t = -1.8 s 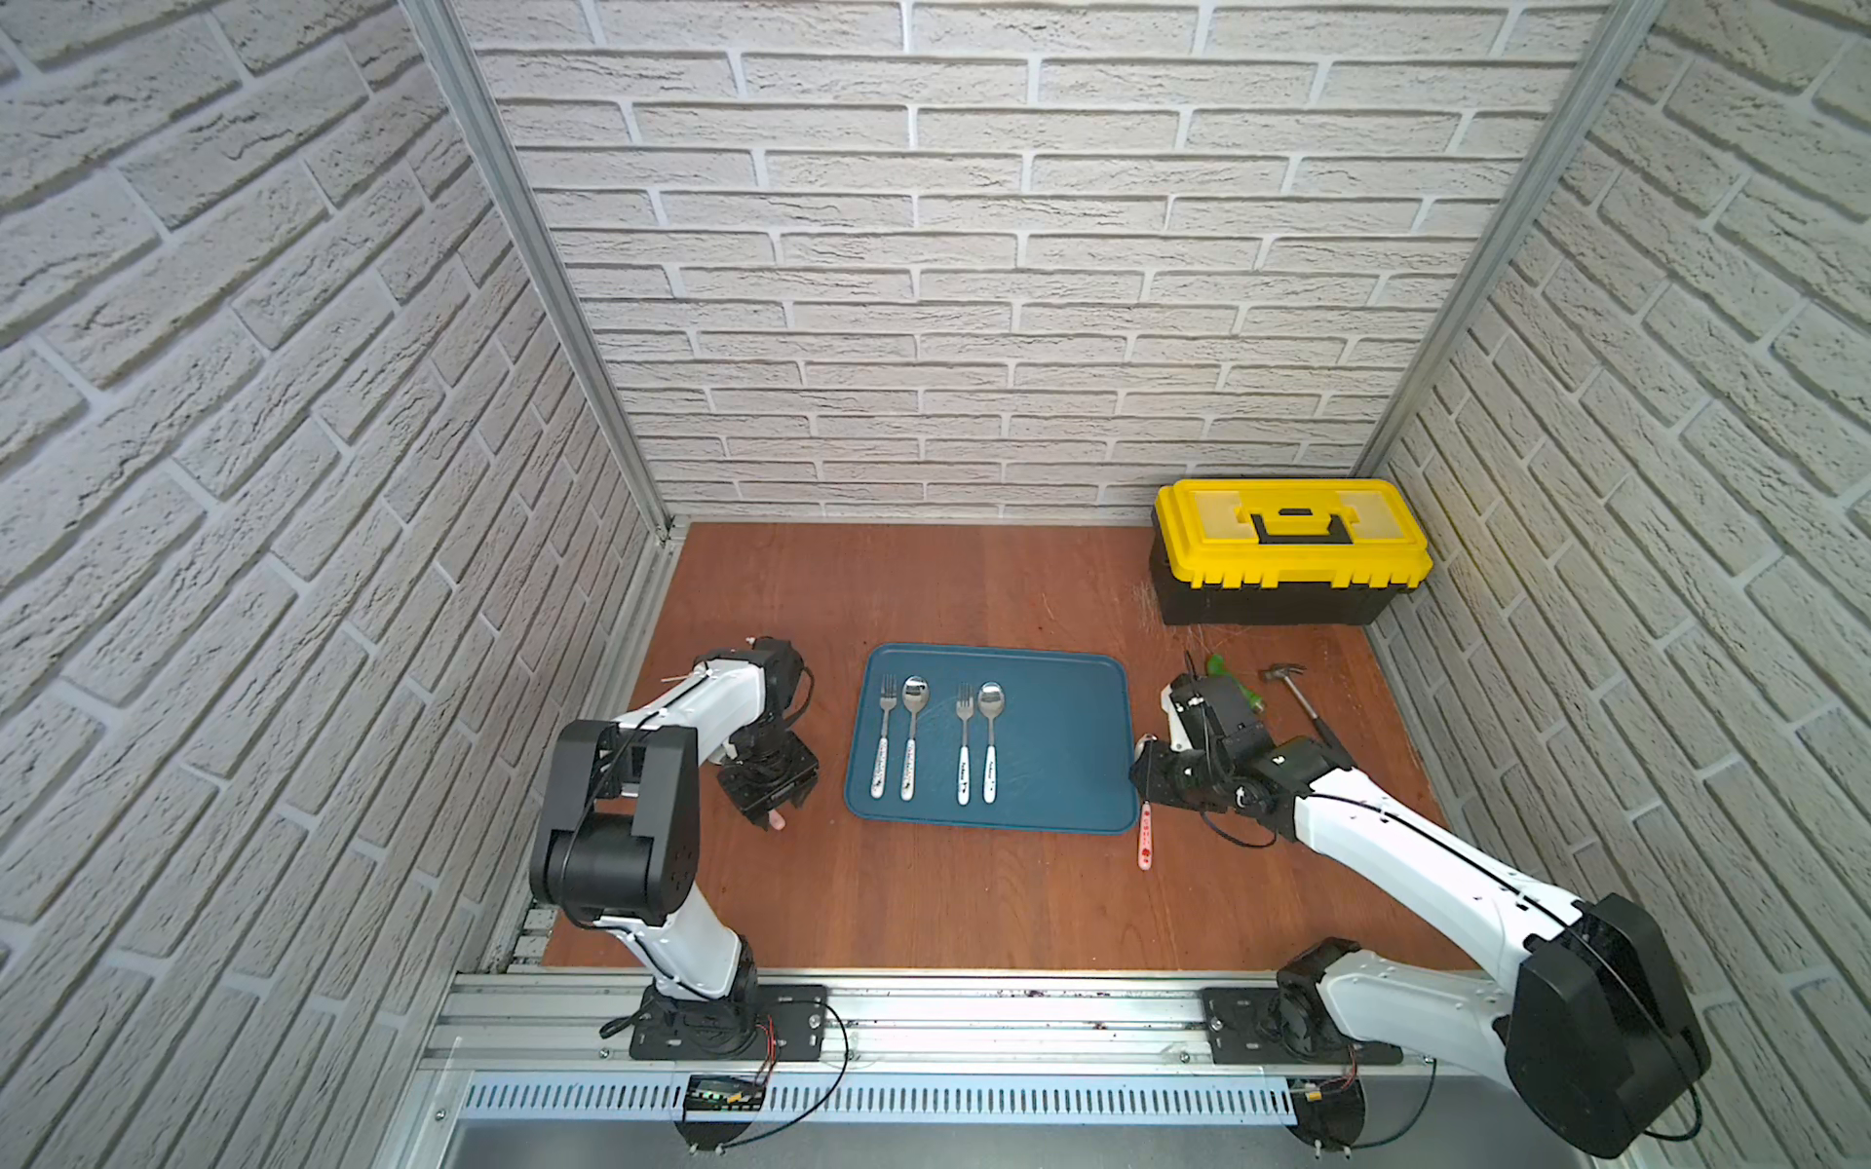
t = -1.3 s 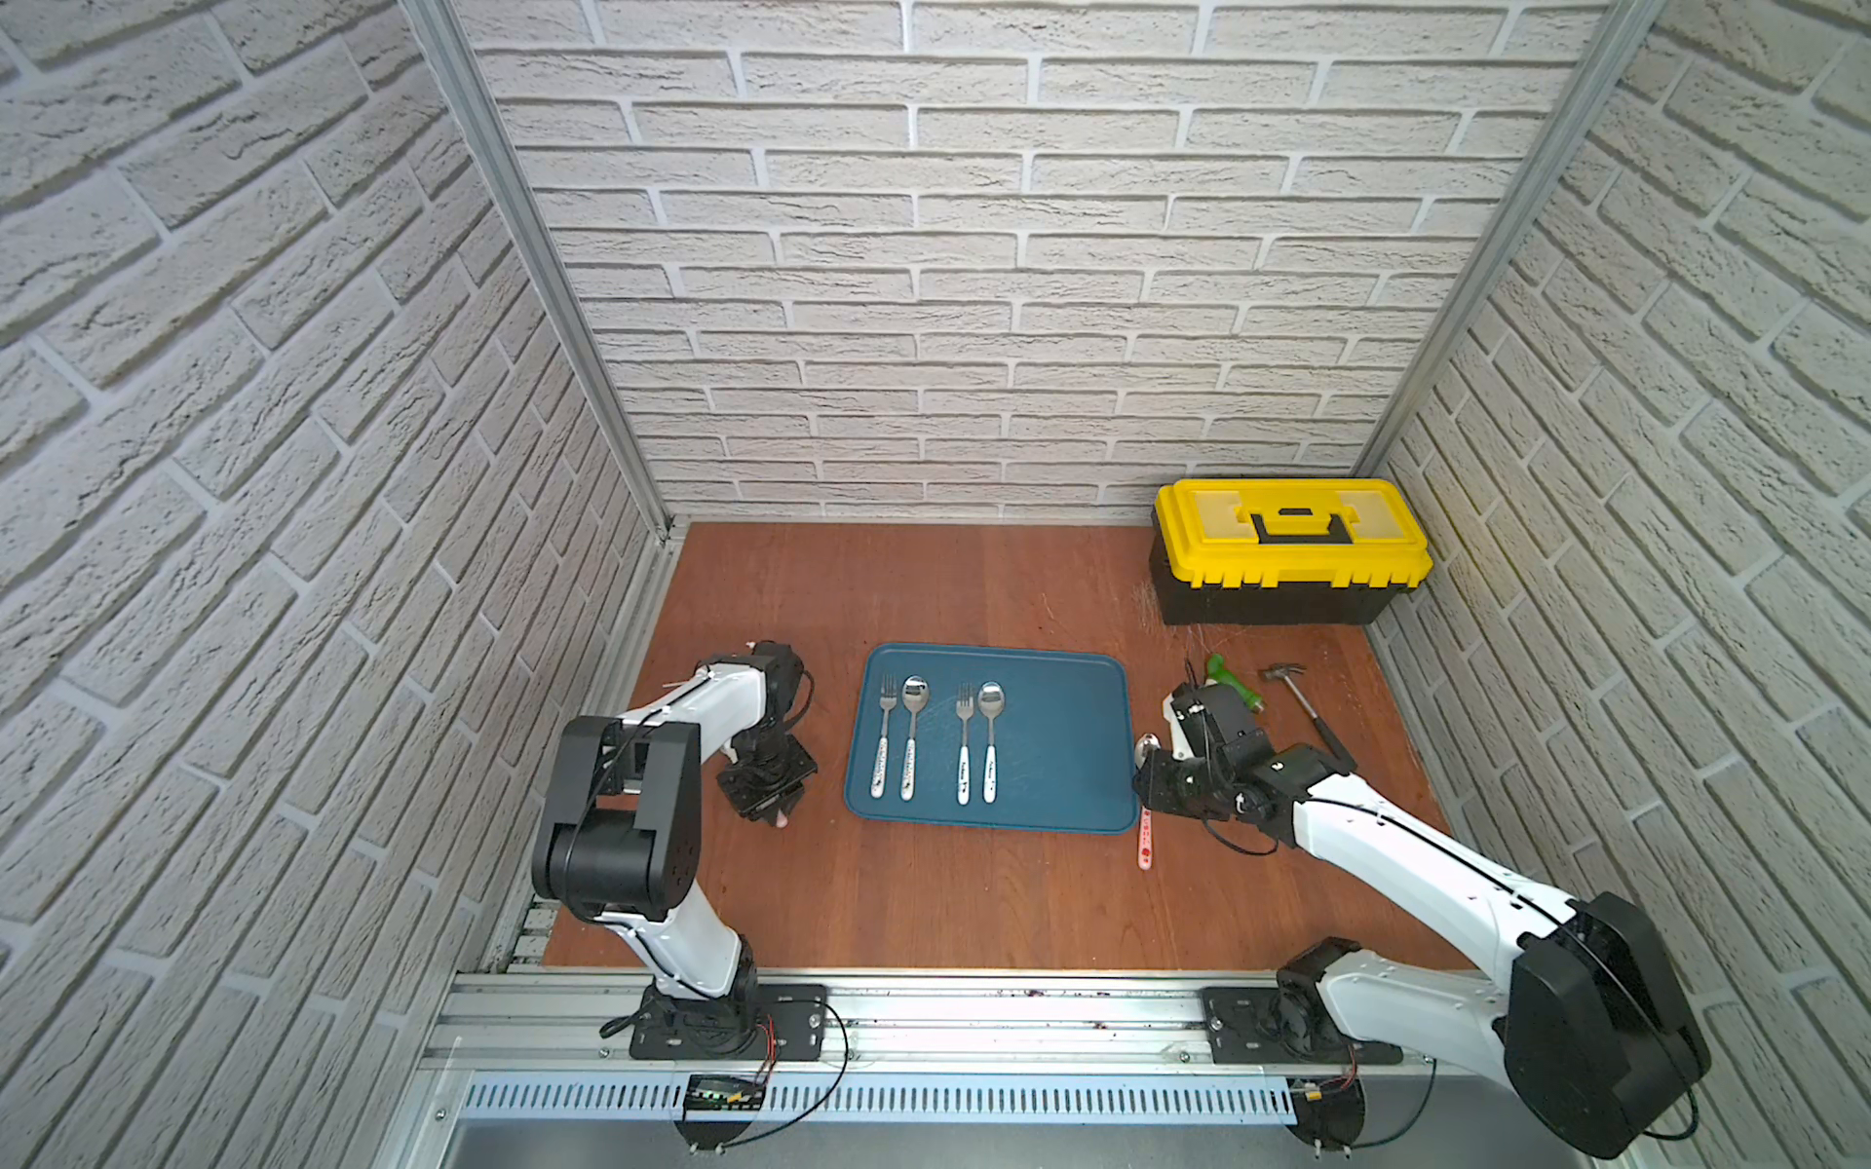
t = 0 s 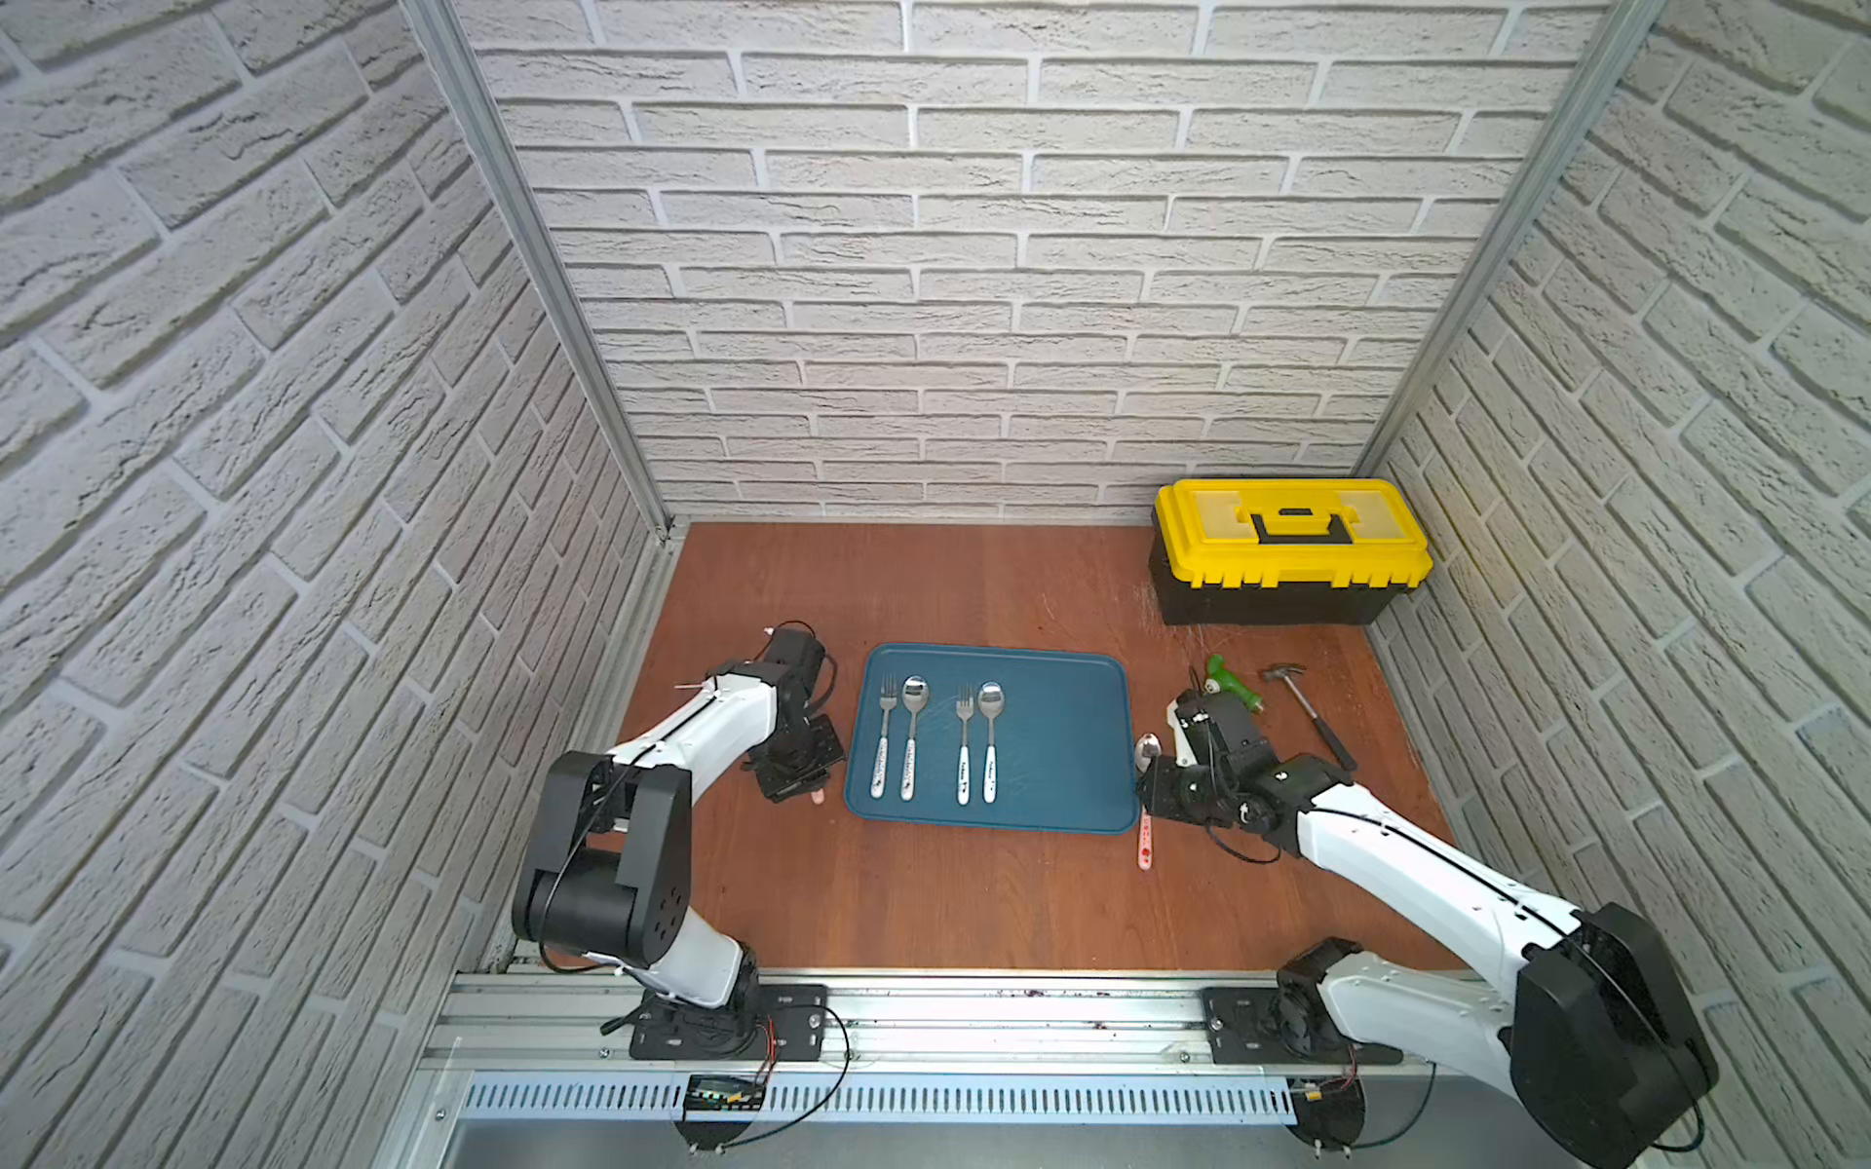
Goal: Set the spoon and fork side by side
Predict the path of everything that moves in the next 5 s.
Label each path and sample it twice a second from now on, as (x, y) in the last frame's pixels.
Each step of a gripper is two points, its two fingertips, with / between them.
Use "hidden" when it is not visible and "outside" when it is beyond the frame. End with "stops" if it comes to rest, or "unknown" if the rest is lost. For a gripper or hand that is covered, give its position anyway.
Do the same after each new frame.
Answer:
robot's left gripper: (818, 785)/(820, 785) (778, 729)/(805, 716) (789, 720)/(809, 710) (800, 717)/(822, 709) (796, 711)/(821, 706) (777, 728)/(803, 722) (800, 711)/(826, 706) (811, 758)/(841, 754) (797, 778)/(827, 775) (816, 794)/(837, 793) (813, 803)/(826, 802)

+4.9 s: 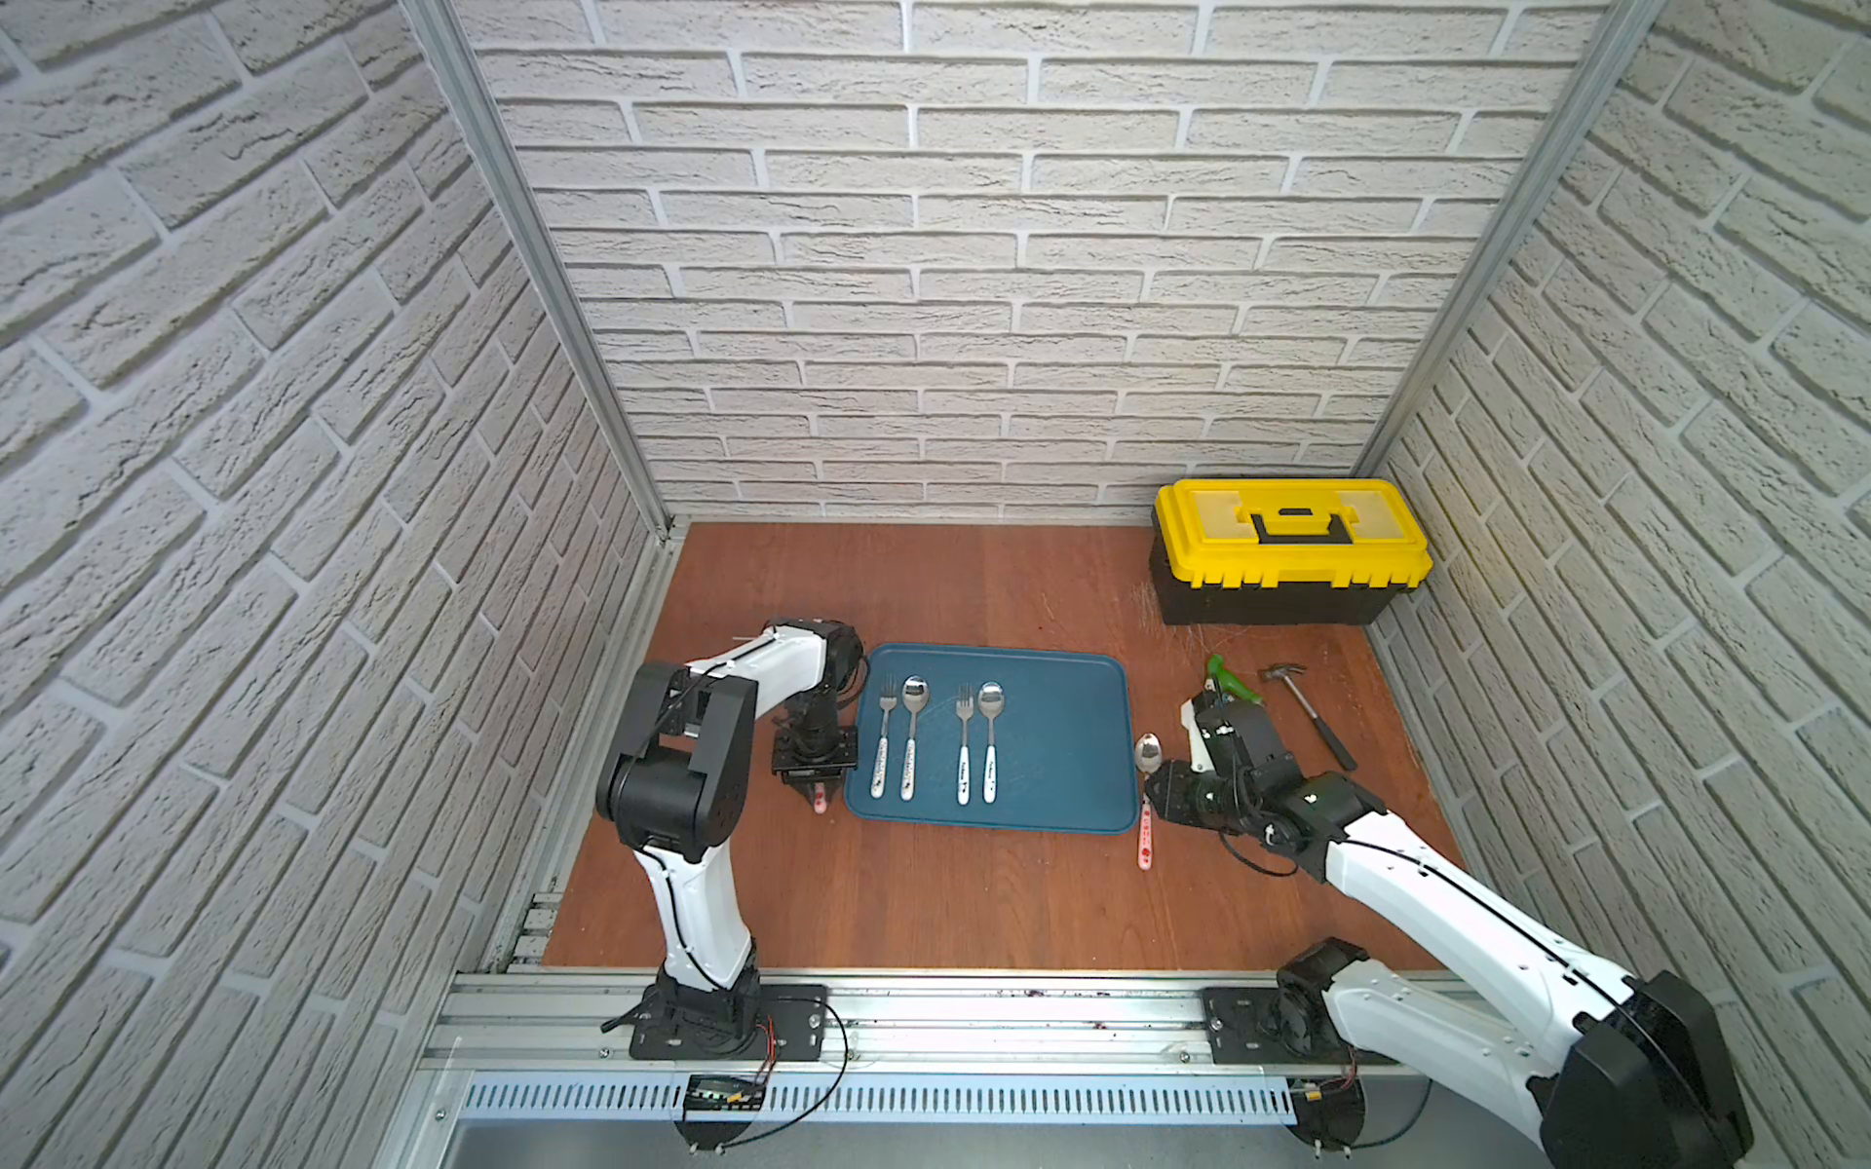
pink-handled fork: (827, 757) (816, 745) (924, 704) (1026, 731) (1045, 748) stops
robot's left gripper: (815, 802)/(827, 801) (804, 789)/(816, 788) (915, 743)/(927, 744) (1021, 774)/(1033, 775) (1041, 795)/(1054, 796) (1039, 793)/(1051, 793) (1033, 792)/(1048, 792) (1028, 787)/(1054, 787) (993, 755)/(1025, 758) (914, 740)/(948, 740) (900, 747)/(934, 746)
robot's right gripper: (1143, 787)/(1163, 791) (1145, 789)/(1165, 793) (1158, 787)/(1179, 793) (1177, 781)/(1199, 788) (1178, 781)/(1200, 788) (1178, 782)/(1200, 788) (1181, 784)/(1202, 790) (1182, 788)/(1204, 795) (1160, 822)/(1184, 829) (1134, 829)/(1163, 833) (1132, 850)/(1161, 853)

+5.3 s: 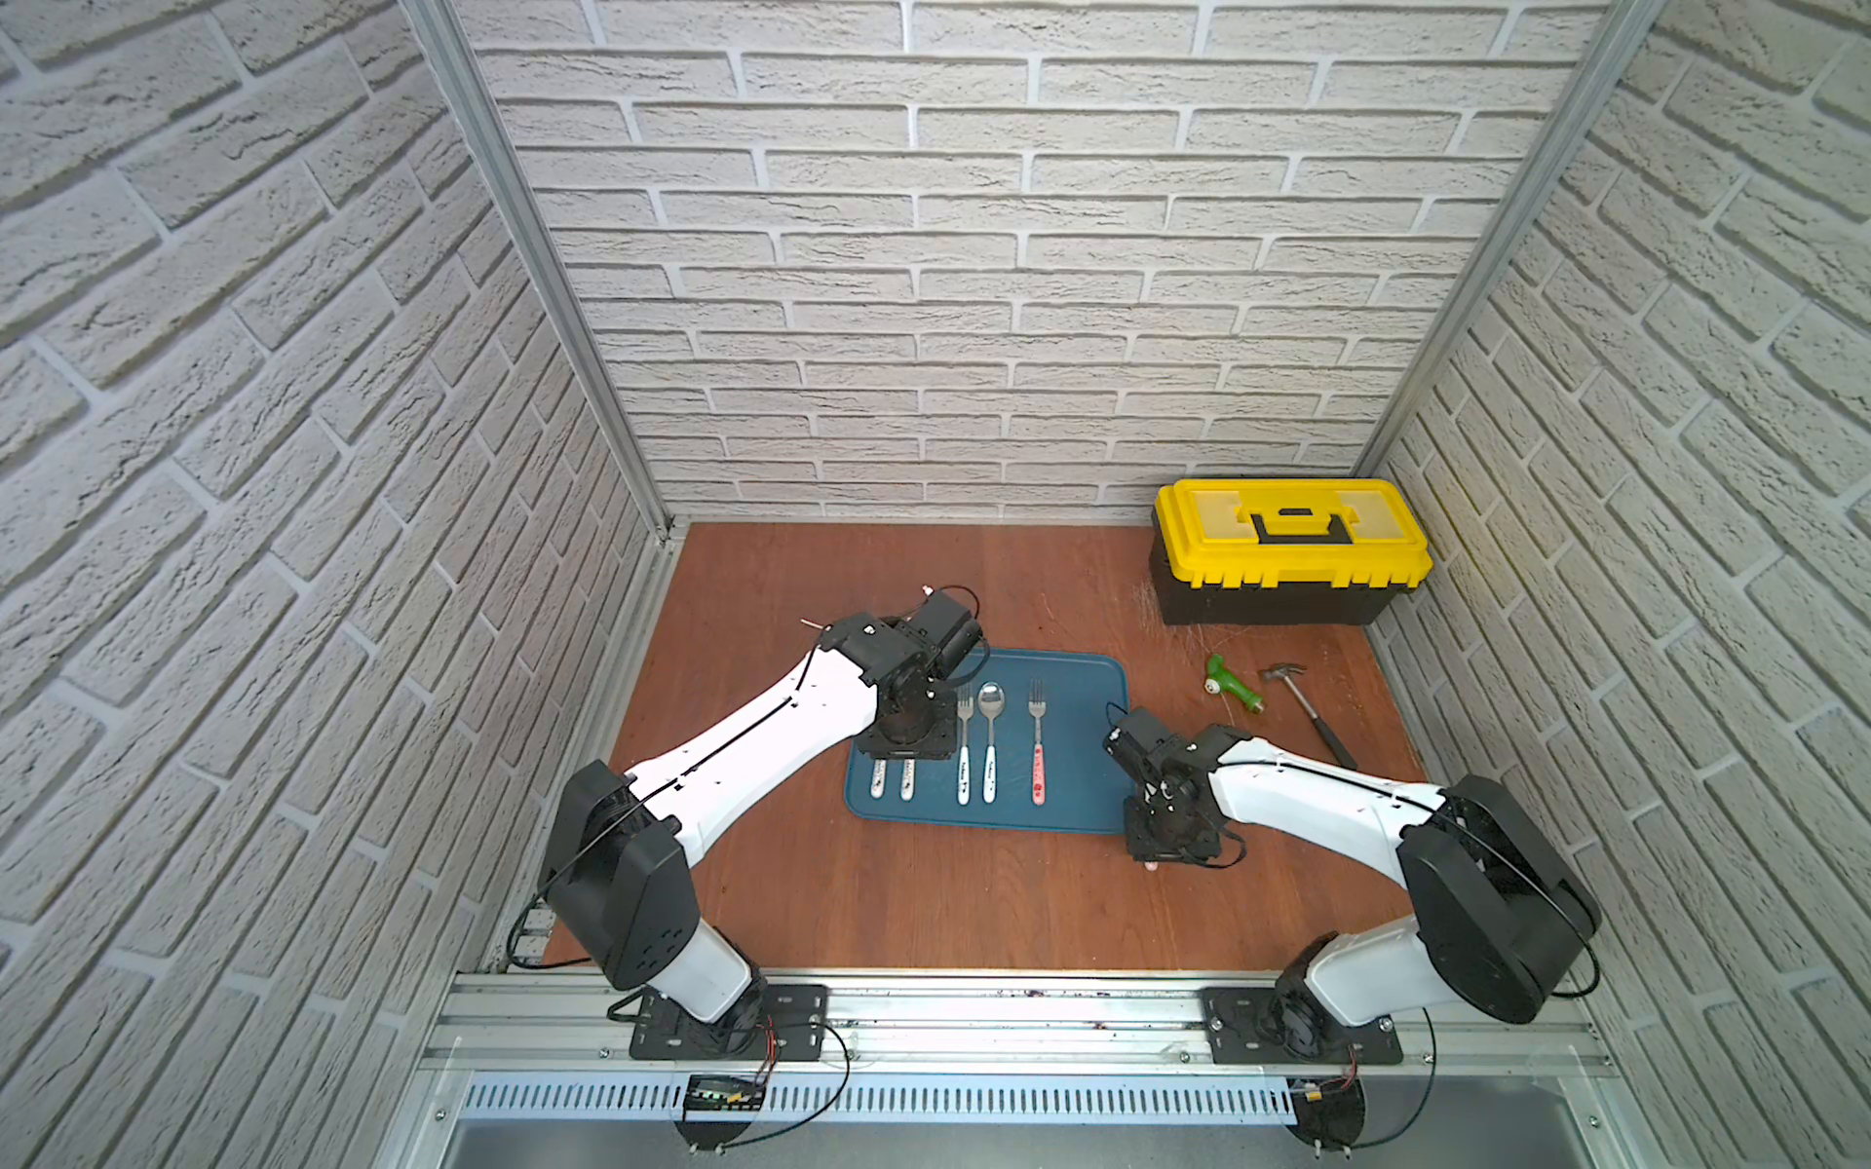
pink-handled spoon: (1149, 801) (1157, 803) hidden (1088, 748) (1064, 736) stops
robot's right gripper: (1137, 853)/(1165, 856) (1144, 852)/(1158, 854) (1151, 835)/(1163, 836) (1089, 792)/(1101, 793) (1053, 775)/(1065, 775) (1049, 781)/(1061, 782) (1049, 786)/(1061, 788) (1046, 786)/(1060, 787) (1043, 784)/(1059, 786) (1046, 785)/(1063, 787) (1057, 754)/(1076, 756)

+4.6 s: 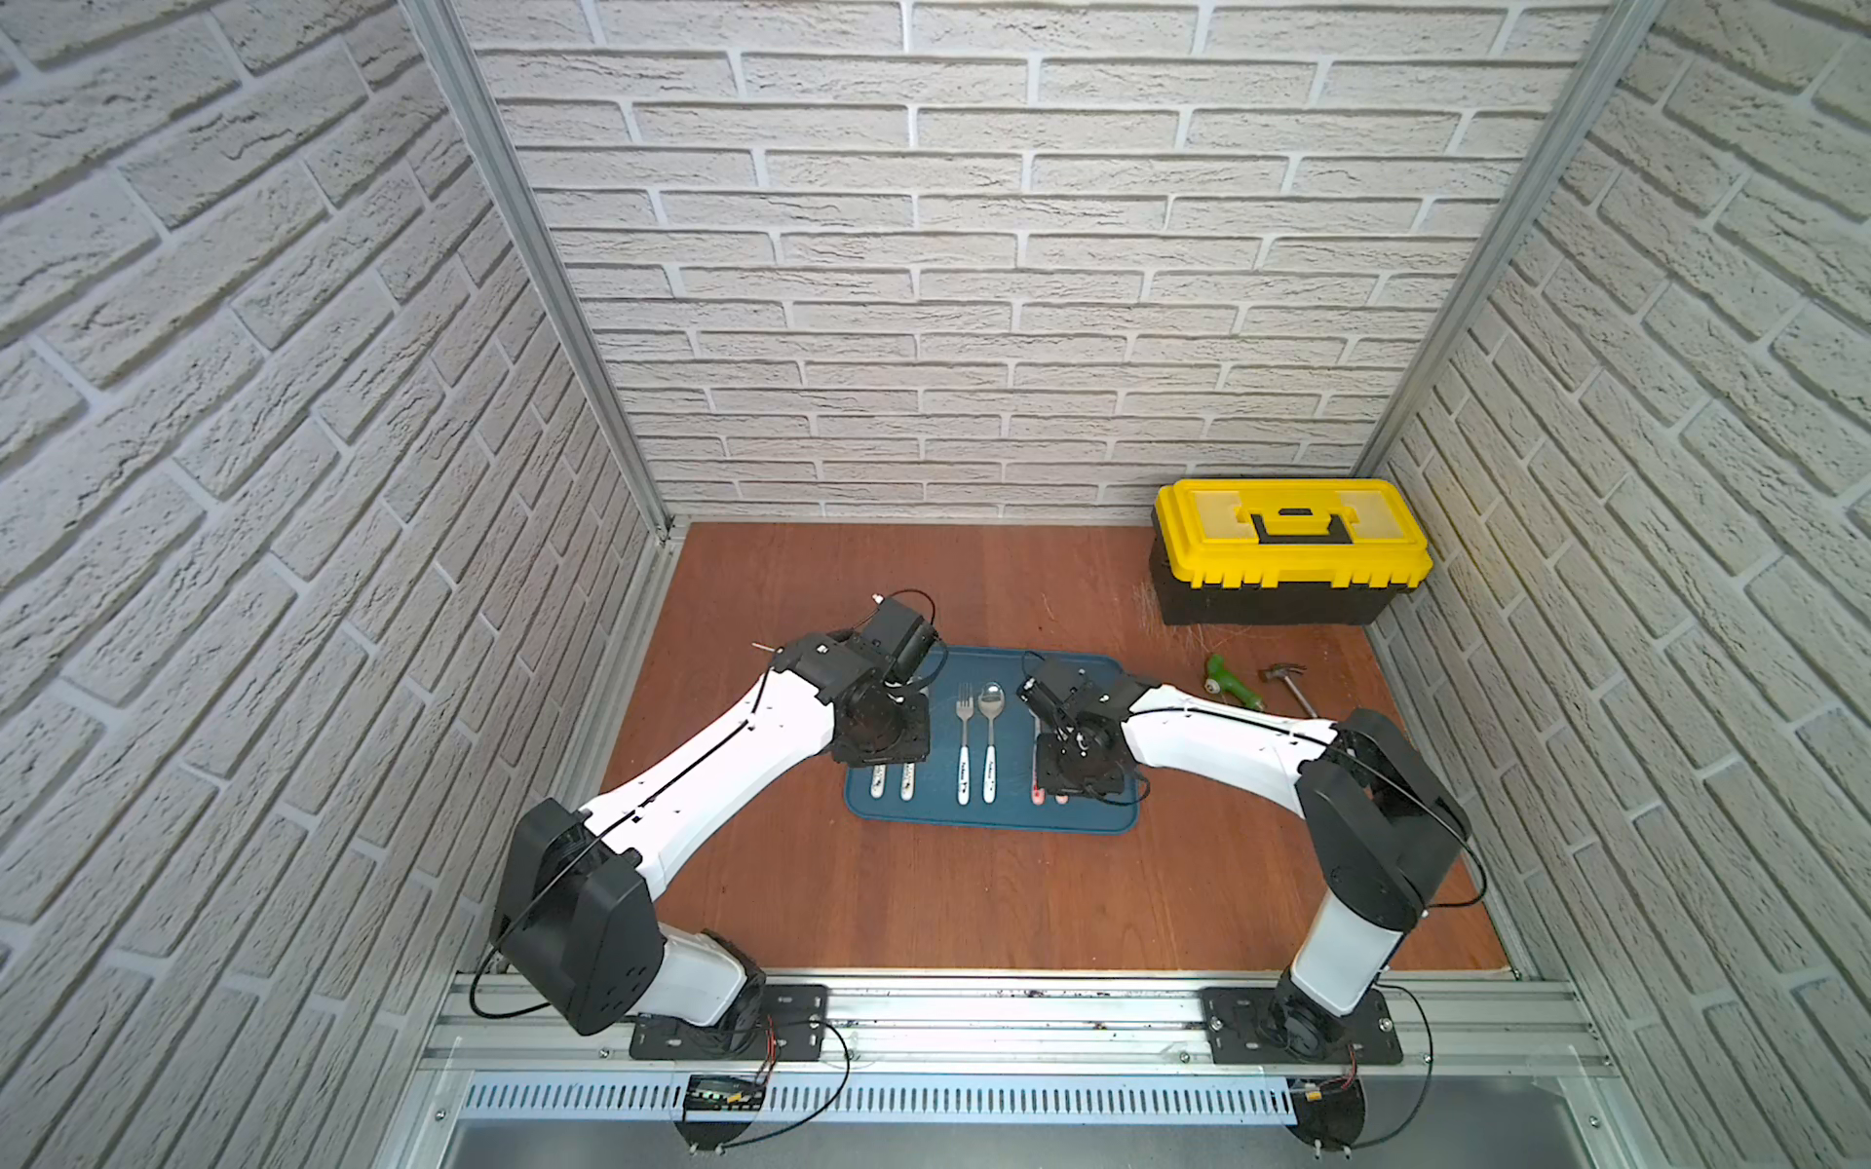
robot's left gripper: (886, 750)/(918, 747) (885, 750)/(918, 747) (886, 750)/(918, 747) (885, 751)/(918, 748) (884, 752)/(916, 749) (884, 752)/(916, 749) (884, 752)/(916, 749) (881, 751)/(916, 748) (844, 716)/(922, 715) (702, 651)/(788, 653) (709, 722)/(778, 715)
robot's right gripper: (1050, 783)/(1067, 785) (1061, 751)/(1079, 753) (1053, 752)/(1072, 752) (1049, 740)/(1067, 740) (1049, 745)/(1064, 745) (1052, 746)/(1062, 746) (1056, 749)/(1066, 750) (1051, 748)/(1071, 750) (1049, 705)/(1117, 710) (1204, 665)/(1290, 660) (1218, 694)/(1295, 690)

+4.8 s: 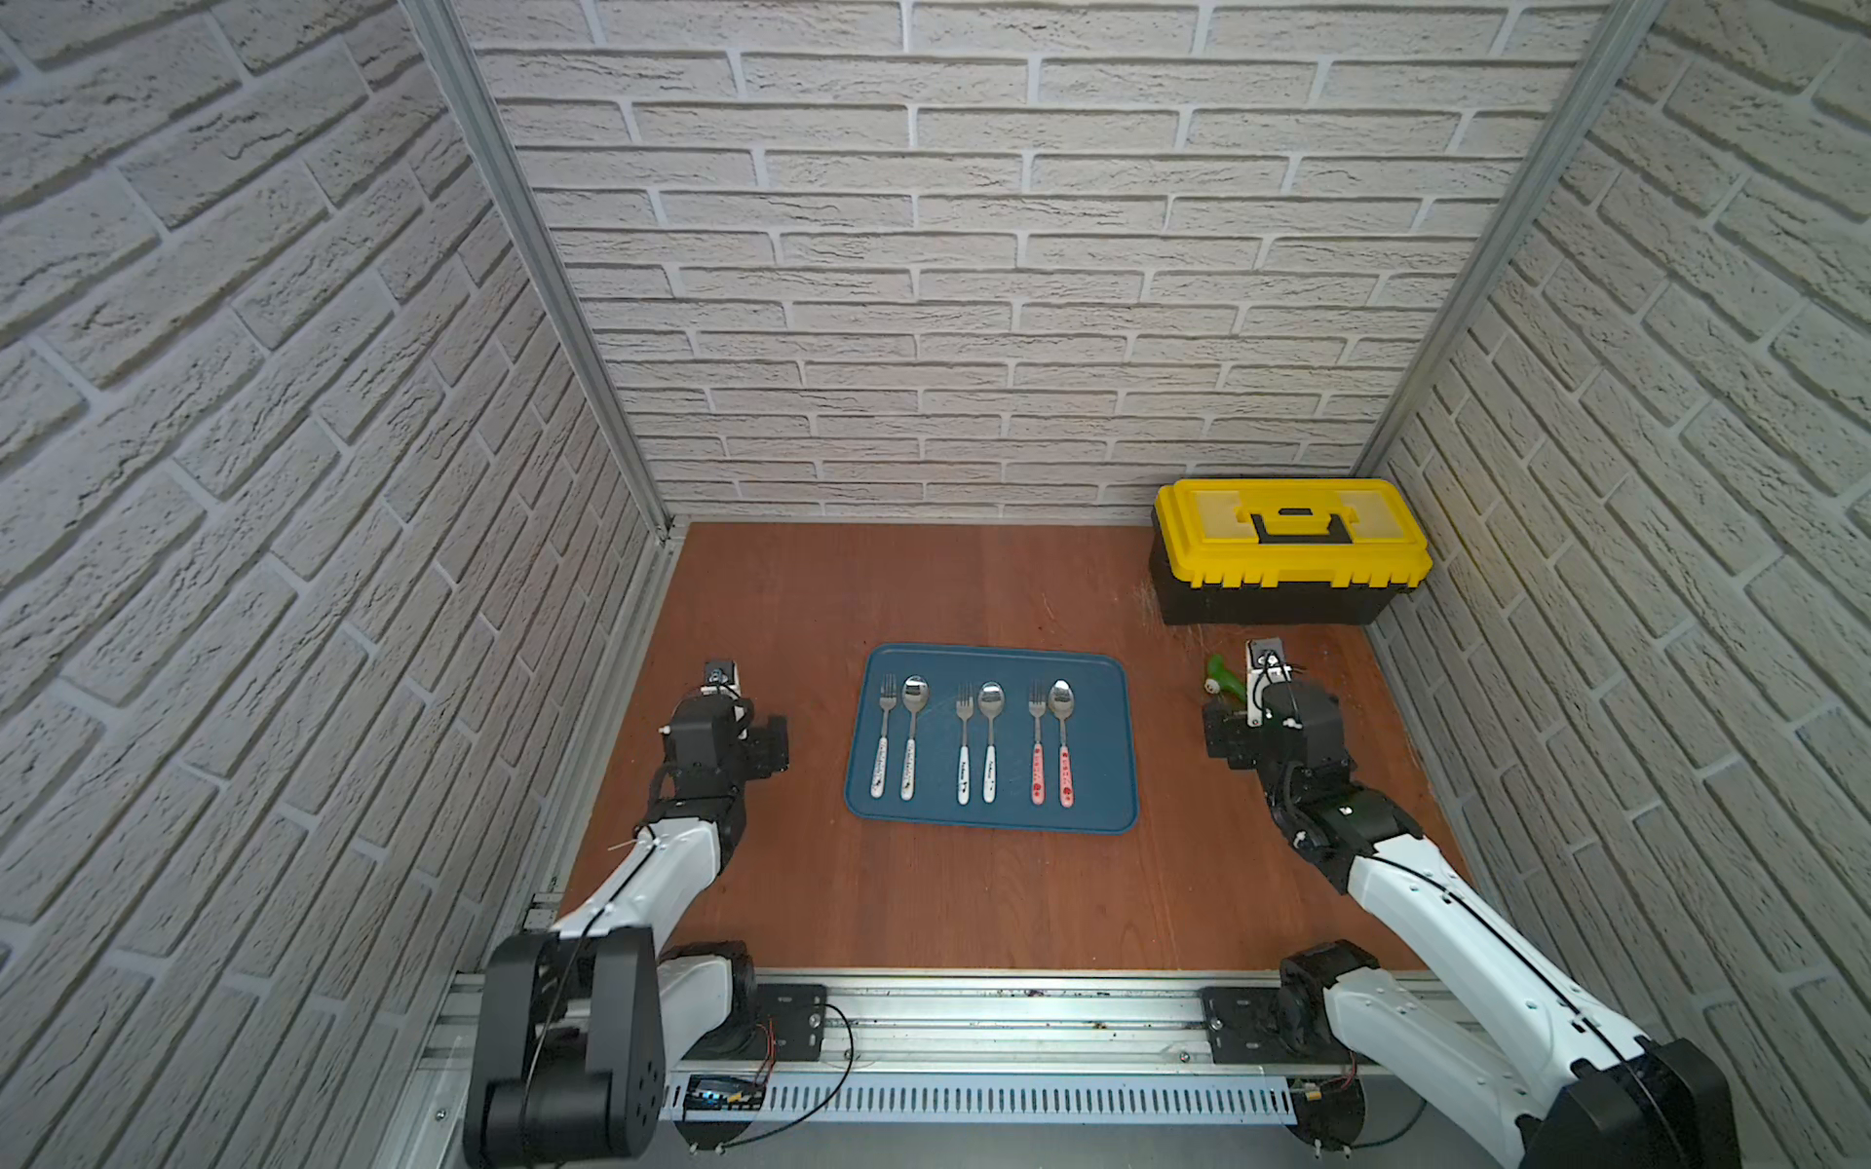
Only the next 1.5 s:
robot's left gripper: (699, 725)/(771, 720) (730, 687)/(797, 687) (736, 676)/(803, 680) (737, 673)/(804, 678)
robot's right gripper: (1213, 699)/(1293, 694) (1215, 702)/(1288, 700) (1184, 692)/(1249, 688) (1184, 674)/(1250, 671)

